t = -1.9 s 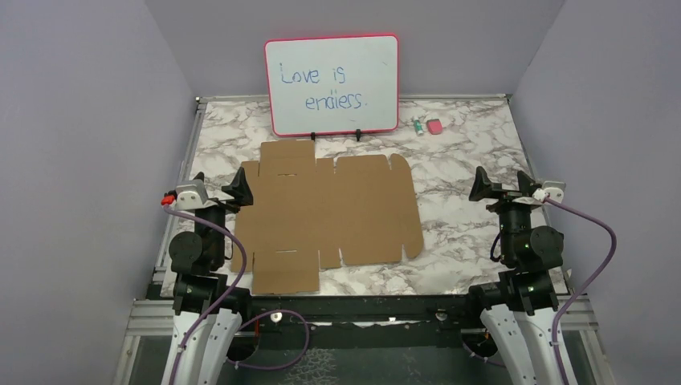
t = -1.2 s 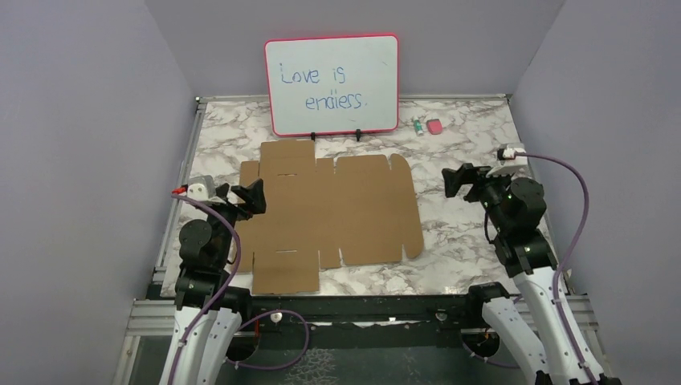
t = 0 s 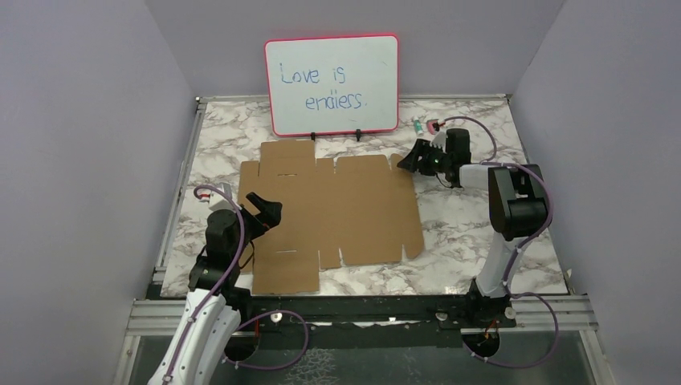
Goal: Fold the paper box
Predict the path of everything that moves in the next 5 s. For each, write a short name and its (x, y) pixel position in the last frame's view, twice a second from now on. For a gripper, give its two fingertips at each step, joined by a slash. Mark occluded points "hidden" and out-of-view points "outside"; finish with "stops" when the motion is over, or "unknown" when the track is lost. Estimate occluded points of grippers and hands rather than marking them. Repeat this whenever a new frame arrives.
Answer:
flat brown cardboard box blank: (323, 214) (320, 216) (323, 225) (334, 225) (339, 230) (339, 231) (339, 231) (339, 231) (342, 229) (358, 216) (366, 222)
robot's left gripper: (257, 215)/(280, 203) (258, 216)/(281, 204) (258, 217)/(281, 205) (253, 222)/(275, 207) (242, 232)/(264, 212) (242, 235)/(263, 214) (246, 236)/(268, 216) (248, 234)/(270, 216) (249, 233)/(271, 215) (246, 217)/(270, 200) (263, 211)/(286, 197)
robot's right gripper: (398, 165)/(409, 167) (404, 173)/(405, 174) (412, 188)/(412, 188) (441, 201)/(442, 201) (448, 211)/(457, 219) (412, 181)/(428, 185) (378, 161)/(390, 160) (356, 161)/(363, 159) (362, 166)/(362, 166) (398, 147)/(398, 147) (423, 158)/(424, 158)

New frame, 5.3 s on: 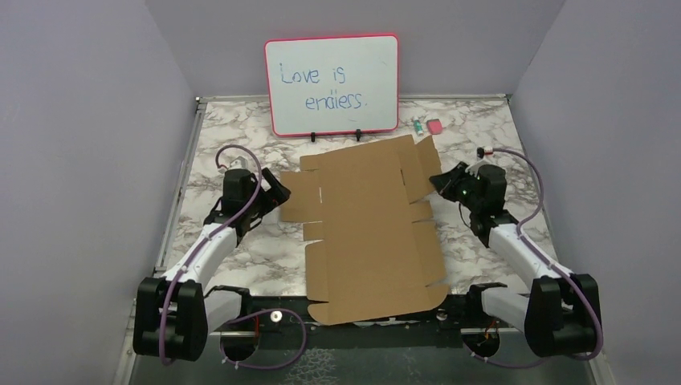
flat brown cardboard box blank: (369, 228) (364, 240) stops
robot's left gripper: (266, 205)/(289, 191) (275, 179)/(297, 167) (289, 163)/(309, 153) (295, 164)/(313, 154) (306, 163)/(320, 156) (319, 160)/(323, 158) (329, 159)/(332, 159) stops
robot's right gripper: (432, 177)/(433, 178) (432, 202)/(435, 204) (431, 177)/(441, 182) (426, 151)/(442, 156) (406, 169)/(419, 173) (399, 176)/(413, 180) (394, 179)/(408, 182) (392, 177)/(405, 180) (390, 170)/(406, 173) (417, 162)/(437, 169) (416, 167)/(433, 174)

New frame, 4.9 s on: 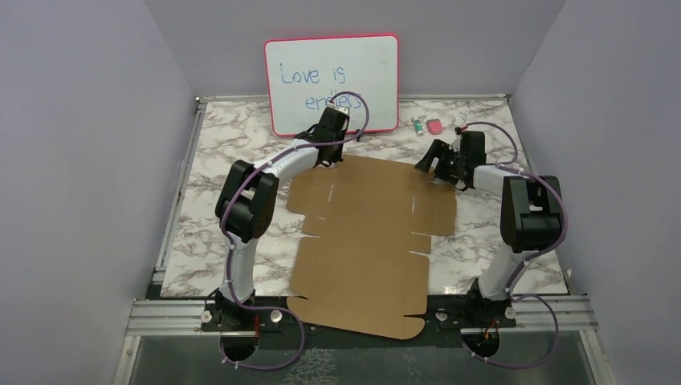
robot's left gripper: (333, 155)/(333, 155) (331, 155)/(331, 155) (329, 155)/(329, 155) (327, 153)/(327, 153) (328, 147)/(328, 147) (308, 152)/(321, 153) (284, 185)/(308, 182) (290, 216)/(310, 210) (300, 218)/(312, 214) (312, 218)/(316, 216) (318, 221)/(322, 221)
robot's right gripper: (417, 167)/(435, 175) (410, 163)/(424, 169) (393, 156)/(408, 159) (401, 157)/(412, 158) (400, 149)/(405, 149) (399, 147)/(420, 147) (400, 170)/(422, 169) (387, 198)/(405, 198) (385, 207)/(402, 207) (378, 209)/(395, 207) (373, 207)/(390, 204)

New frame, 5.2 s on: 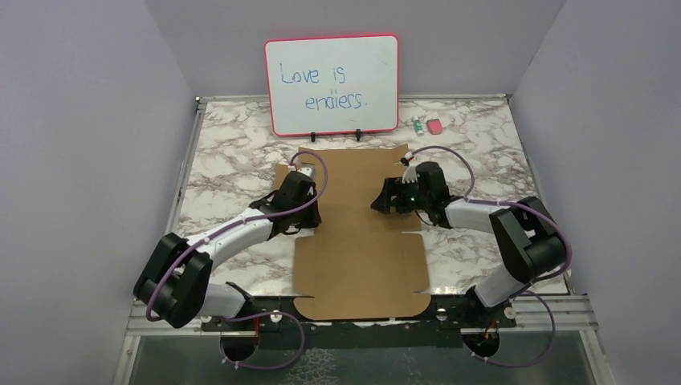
robot's left gripper: (317, 220)/(320, 220) (306, 203)/(319, 203) (321, 212)/(340, 214) (326, 219)/(344, 221) (326, 222)/(344, 225) (327, 221)/(345, 224) (328, 220)/(346, 222) (325, 215)/(346, 218) (273, 172)/(300, 170) (252, 187)/(271, 179) (268, 190)/(274, 187)
robot's right gripper: (371, 205)/(390, 203) (389, 201)/(414, 199) (409, 219)/(435, 224) (402, 219)/(424, 226) (396, 219)/(417, 225) (389, 214)/(406, 218) (380, 220)/(395, 223) (382, 204)/(401, 204) (378, 190)/(398, 188) (359, 188)/(376, 185) (356, 192)/(373, 189)

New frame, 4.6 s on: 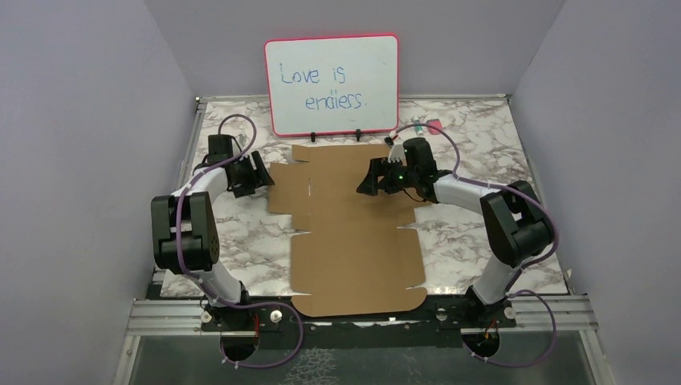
robot's left gripper: (256, 189)/(273, 182) (270, 189)/(274, 188) (283, 180)/(283, 180) (297, 173)/(297, 173) (318, 176)/(319, 177) (315, 178)/(322, 181) (307, 159)/(331, 165) (312, 182)/(335, 184) (323, 195)/(344, 194) stops
robot's right gripper: (358, 189)/(376, 186) (357, 193)/(373, 191) (356, 196)/(372, 194) (356, 195)/(372, 193) (356, 194)/(373, 193) (360, 195)/(378, 193) (397, 168)/(418, 169) (432, 168)/(449, 176) (429, 182)/(435, 186) (428, 182)/(429, 182) (417, 171)/(418, 171)

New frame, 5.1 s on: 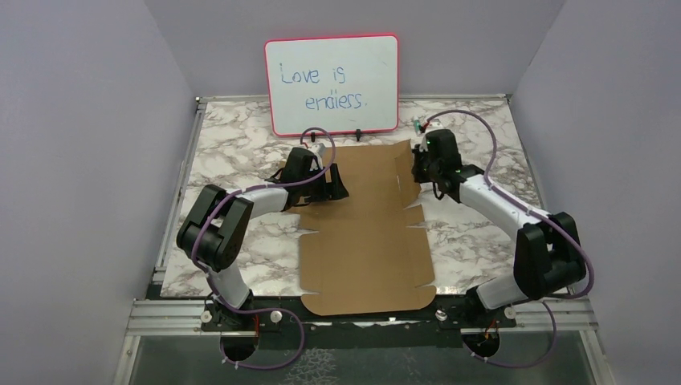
robot's left gripper: (328, 196)/(348, 194) (328, 196)/(348, 194) (311, 189)/(334, 186) (260, 177)/(283, 169) (274, 176)/(289, 170) (286, 176)/(287, 175) (286, 162)/(286, 162) (294, 160)/(294, 160) stops
robot's right gripper: (413, 171)/(414, 171) (385, 174)/(387, 174) (400, 177)/(406, 176) (402, 172)/(421, 168) (391, 166)/(416, 158) (375, 169)/(397, 157) (366, 154)/(381, 137) (372, 143)/(383, 125) (371, 152)/(376, 139) (373, 151)/(373, 151) (379, 146)/(379, 146)

